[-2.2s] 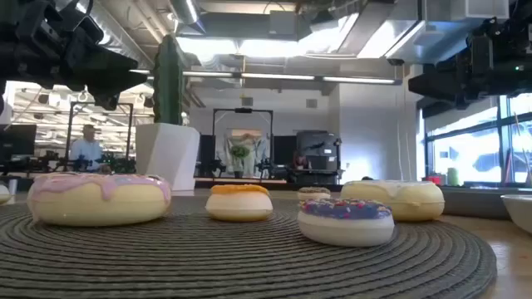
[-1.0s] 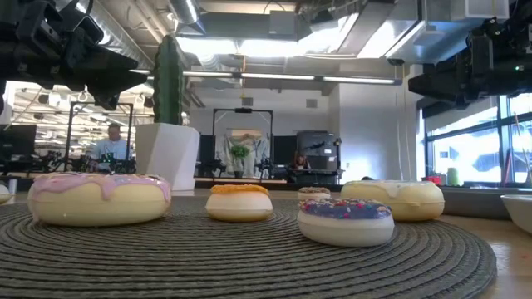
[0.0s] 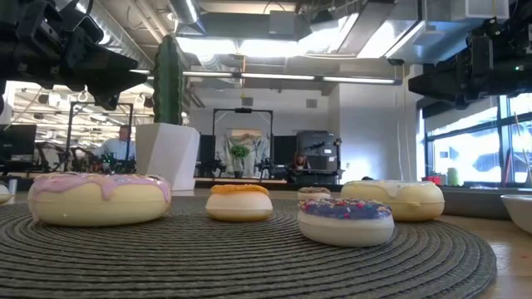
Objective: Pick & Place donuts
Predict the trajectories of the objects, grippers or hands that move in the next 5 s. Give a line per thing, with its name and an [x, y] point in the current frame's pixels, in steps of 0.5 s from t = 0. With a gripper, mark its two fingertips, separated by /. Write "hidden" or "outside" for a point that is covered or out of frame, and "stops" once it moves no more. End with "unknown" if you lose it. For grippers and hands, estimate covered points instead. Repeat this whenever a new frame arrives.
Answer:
robot's left gripper: [146, 79]/[138, 68] [146, 79]/[138, 68] [146, 79]/[138, 68] [146, 79]/[138, 68] [149, 76]/[142, 66] [152, 80]/[148, 72] [152, 81]/[149, 73] [152, 81]/[149, 73] [152, 85]/[148, 77] stops
robot's right gripper: [408, 84]/[408, 89] [408, 84]/[408, 89] [408, 84]/[408, 89] [411, 70]/[408, 82] [386, 48]/[385, 58] [333, 126]/[336, 129] [321, 176]/[323, 177] [316, 175]/[318, 176] [318, 190]/[321, 191] [320, 194]/[322, 195] [321, 194]/[321, 195]

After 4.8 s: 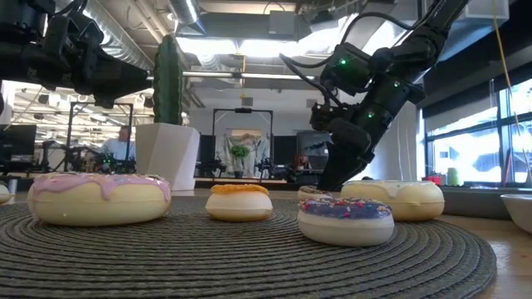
small chocolate donut: [315, 196] [318, 194] [398, 140] [451, 162] hidden hidden hidden hidden hidden hidden hidden
large white-iced donut: [392, 200] [392, 200] [392, 200] [392, 200] [392, 200] [392, 200] [392, 200] [392, 200] [392, 200] [395, 163] [453, 112]
robot's left gripper: [152, 86]/[148, 78] [152, 86]/[148, 78] [151, 89]/[147, 82] [152, 93]/[150, 86] [152, 93]/[150, 86] [152, 93]/[150, 86] [152, 93]/[150, 87] [151, 95]/[149, 88] [150, 102]/[148, 95] stops
robot's right gripper: [320, 194]/[322, 195] [323, 190]/[323, 191] [404, 136]/[404, 138] [470, 179]/[471, 180] [470, 189]/[471, 190] [460, 186]/[465, 188] [365, 95]/[362, 104] [380, 147]/[368, 152] [378, 188]/[364, 187] [372, 183]/[371, 183] [461, 67]/[459, 69]

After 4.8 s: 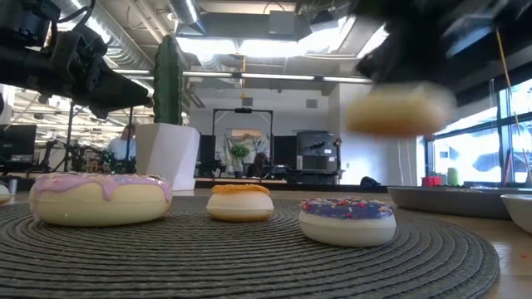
large white-iced donut: [400, 110] [530, 116] hidden hidden hidden hidden hidden hidden hidden hidden hidden
robot's right gripper: [380, 108]/[379, 108] outside outside outside outside [387, 82]/[370, 93] [363, 130]/[335, 144] [341, 197]/[318, 198] [332, 197]/[331, 197] [348, 200]/[327, 200] [350, 205]/[338, 205]

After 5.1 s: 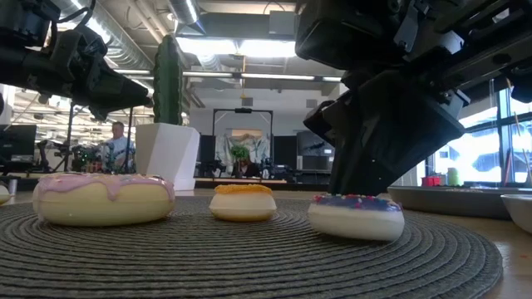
small blue sprinkled donut: [357, 218] [401, 190] [438, 172] [448, 190] hidden hidden hidden hidden hidden hidden hidden
robot's left gripper: [149, 102]/[148, 95] [149, 102]/[148, 95] [150, 102]/[148, 95] [150, 102]/[148, 95] [150, 102]/[148, 95] [150, 102]/[148, 95] [150, 98]/[147, 90] [145, 111]/[140, 106] [159, 124]/[153, 124] [141, 167]/[138, 170] [130, 187]/[127, 190]
robot's right gripper: [347, 204]/[339, 205] [419, 138]/[415, 139] [435, 172]/[433, 172] [442, 188]/[440, 188] [445, 185]/[438, 184] [361, 107]/[353, 109] [348, 109]/[342, 111] [337, 102]/[334, 104] [332, 97]/[330, 100] stops

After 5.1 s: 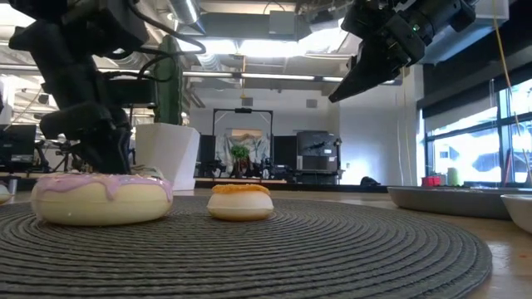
large mint-green-iced donut: [129, 182] [190, 120] [242, 112] [281, 131] [288, 134] [294, 130] [295, 129] [316, 117] [459, 73] hidden hidden
robot's left gripper: [128, 188]/[126, 190] [188, 121]/[187, 121] [260, 110]/[259, 110] [292, 133]/[292, 133] [291, 133]/[291, 133] [300, 125]/[300, 125] [299, 126]/[300, 125] [292, 99]/[295, 94] [285, 48]/[288, 38] stops
robot's right gripper: [334, 98]/[331, 100] [329, 94]/[327, 96] [324, 48]/[315, 55] [308, 109]/[304, 117] [299, 108]/[298, 116] [301, 107]/[299, 115] [303, 115]/[303, 116] [310, 101]/[310, 101] [459, 32]/[457, 34] outside outside

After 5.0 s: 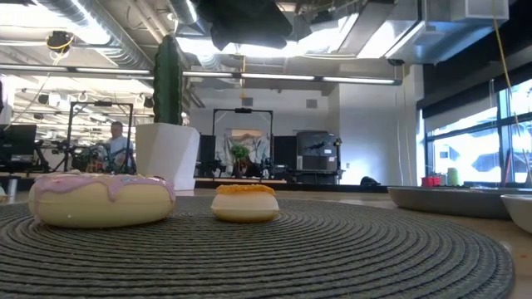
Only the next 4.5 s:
large pink-iced donut: [102, 200] [102, 200] [102, 200] [102, 200] [102, 200] [95, 199] [82, 198] [81, 194] [120, 168] [227, 118]
robot's left gripper: [285, 47]/[289, 35] [285, 47]/[289, 35] [276, 57]/[279, 47] [187, 98]/[181, 84] [156, 161]/[145, 156] [137, 182]/[130, 181] [124, 186]/[108, 184] [125, 187]/[107, 185] [118, 182]/[116, 182] [255, 98]/[255, 98]
robot's right gripper: outside outside outside [505, 55]/[466, 79] [473, 74]/[442, 93] [444, 85]/[421, 99] [442, 86]/[419, 99] [442, 86]/[419, 99] [442, 85]/[418, 98] [367, 64]/[358, 71]

